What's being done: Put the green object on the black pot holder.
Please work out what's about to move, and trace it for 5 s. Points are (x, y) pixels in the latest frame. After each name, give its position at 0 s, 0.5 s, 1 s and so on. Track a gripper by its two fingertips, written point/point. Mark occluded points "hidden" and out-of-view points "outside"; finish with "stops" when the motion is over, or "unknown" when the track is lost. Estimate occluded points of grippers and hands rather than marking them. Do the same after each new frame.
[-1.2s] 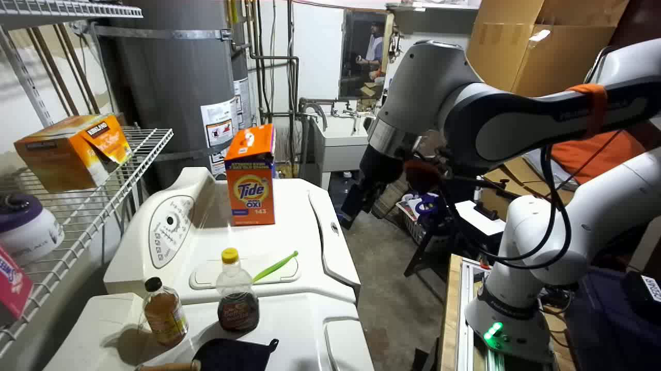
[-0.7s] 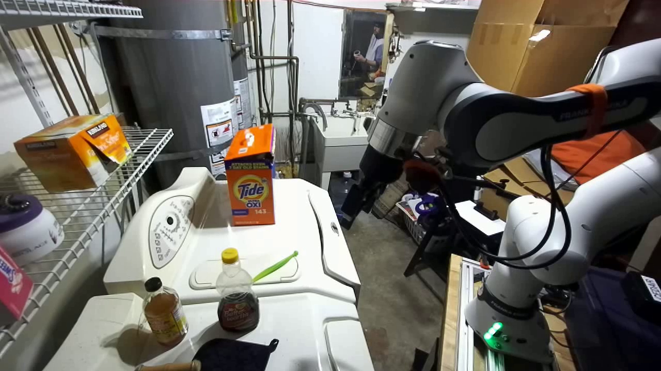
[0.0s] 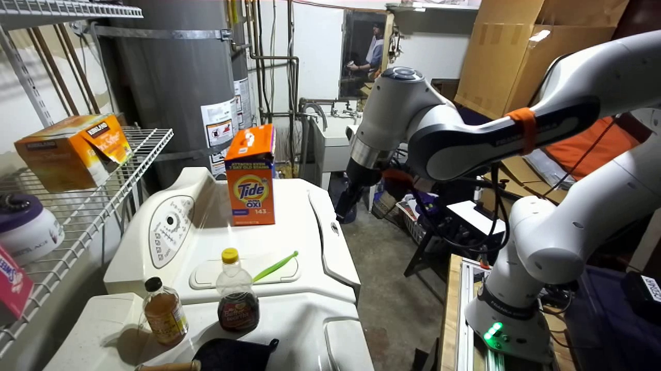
green plastic utensil: (273, 268) (273, 268) (273, 268) (273, 268) (273, 268) (273, 268) (273, 268) (273, 268) (273, 268) (279, 284) (289, 312)
gripper: (354, 200)/(339, 219) (341, 200)/(331, 220) (330, 198)/(326, 219) (307, 216)/(313, 237) (290, 234)/(301, 255) (290, 233)/(301, 254) (286, 239)/(299, 259) (278, 249)/(289, 263) (276, 259)/(284, 269) (277, 265)/(279, 269) (292, 284)/(296, 288)

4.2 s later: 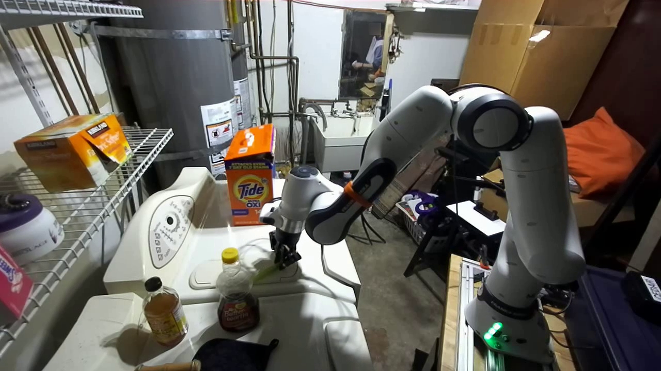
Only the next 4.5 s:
green plastic utensil: (273, 268) (283, 295) (293, 323) (301, 349) (279, 353) (258, 358) (245, 361) hidden hidden (245, 361)
gripper: (277, 262)/(282, 268) (277, 271)/(280, 274) (305, 294)/(310, 297) (309, 326)/(315, 328) (277, 360)/(283, 363) (239, 367)/outside (225, 360)/outside (254, 364)/outside (270, 361)/outside (306, 309)/(313, 344)

